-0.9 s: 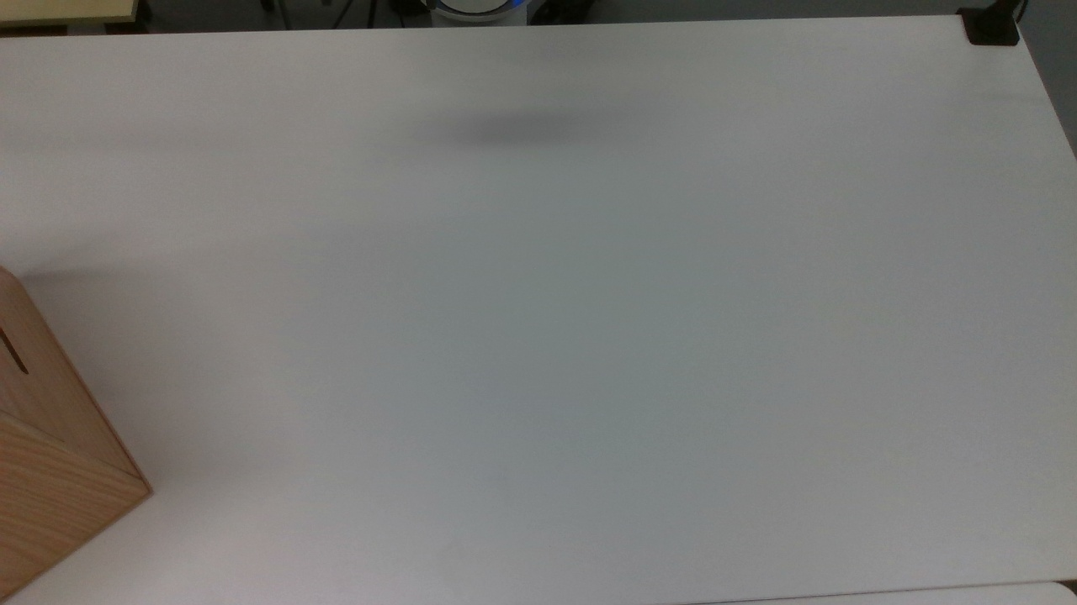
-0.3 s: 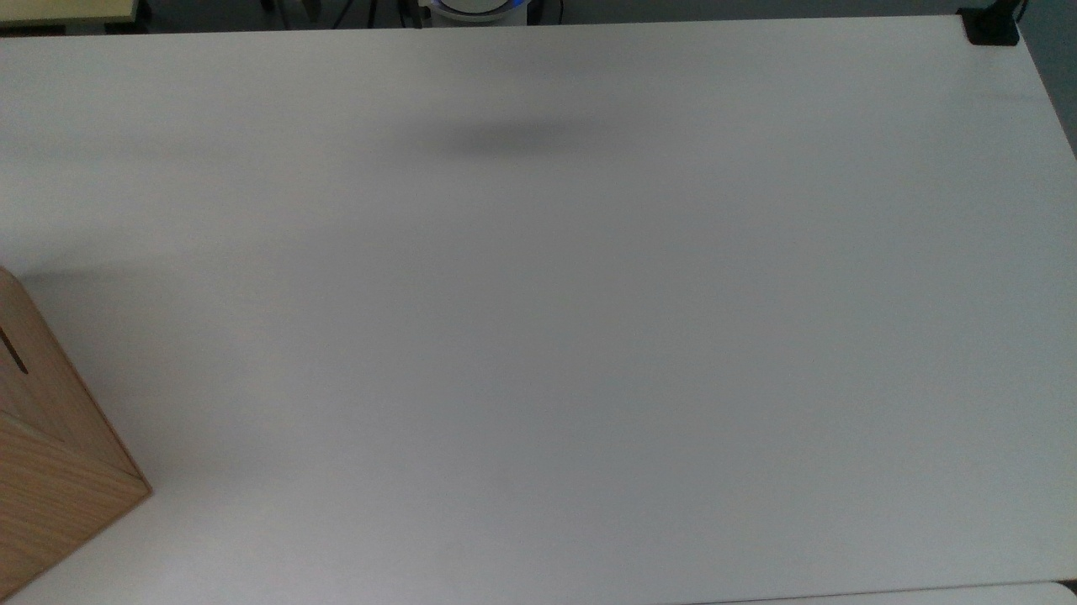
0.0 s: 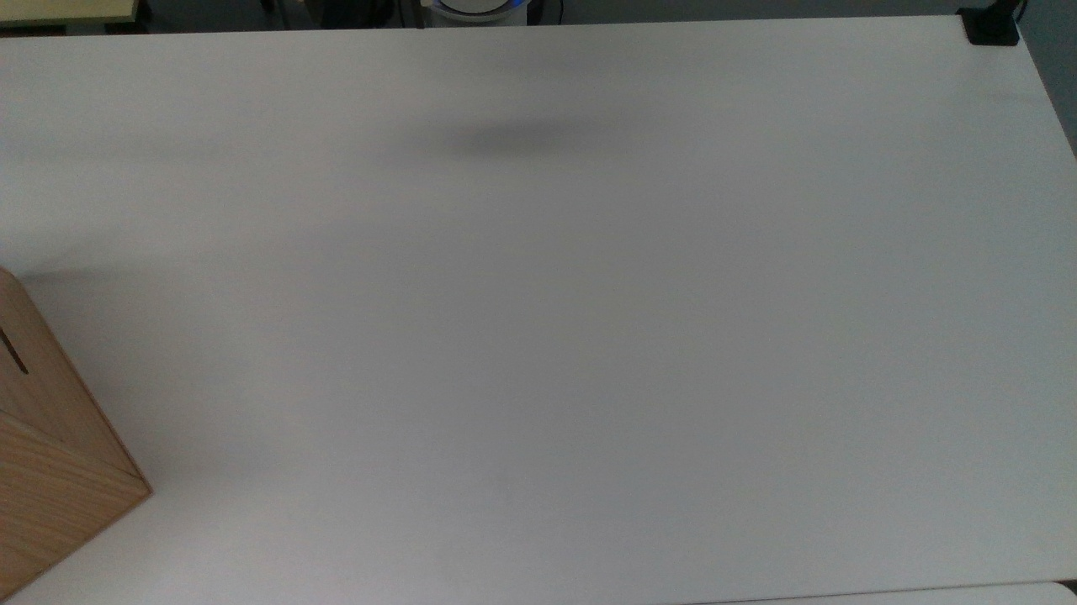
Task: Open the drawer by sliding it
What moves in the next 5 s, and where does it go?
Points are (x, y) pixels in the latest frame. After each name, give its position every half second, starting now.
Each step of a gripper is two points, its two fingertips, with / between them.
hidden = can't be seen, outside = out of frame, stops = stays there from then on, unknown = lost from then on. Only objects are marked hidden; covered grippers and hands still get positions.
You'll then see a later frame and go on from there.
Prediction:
wooden drawer with black handle: (7, 380) (7, 380) (7, 380) (7, 380) (7, 380) (7, 380) (7, 380) (7, 380) (7, 380) (14, 364) (33, 315)
gripper: (323, 22)/(418, 27) (340, 31)/(434, 32) (281, 81)/(382, 72) (110, 144)/(225, 143) outside/(92, 233) outside/(25, 264) outside outside outside outside (17, 201)/(36, 203)

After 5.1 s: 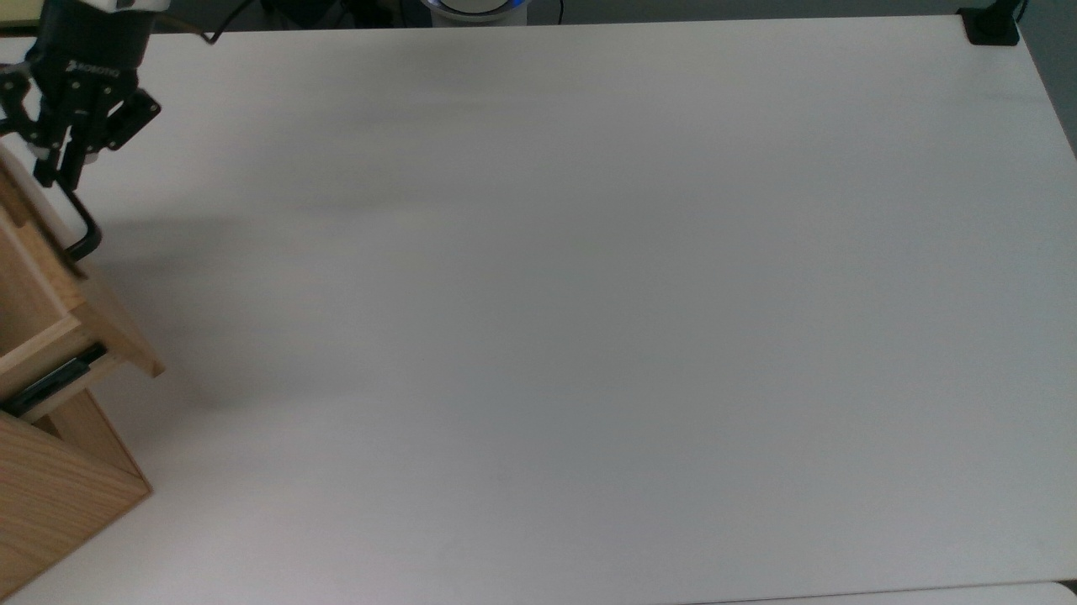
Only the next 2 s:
wooden drawer with black handle: (39, 299) (68, 246) stops
gripper: (38, 190)/(56, 192) (138, 130)/(151, 130) (218, 89)/(231, 88) (349, 42)/(440, 41) (425, 50)/(519, 59)

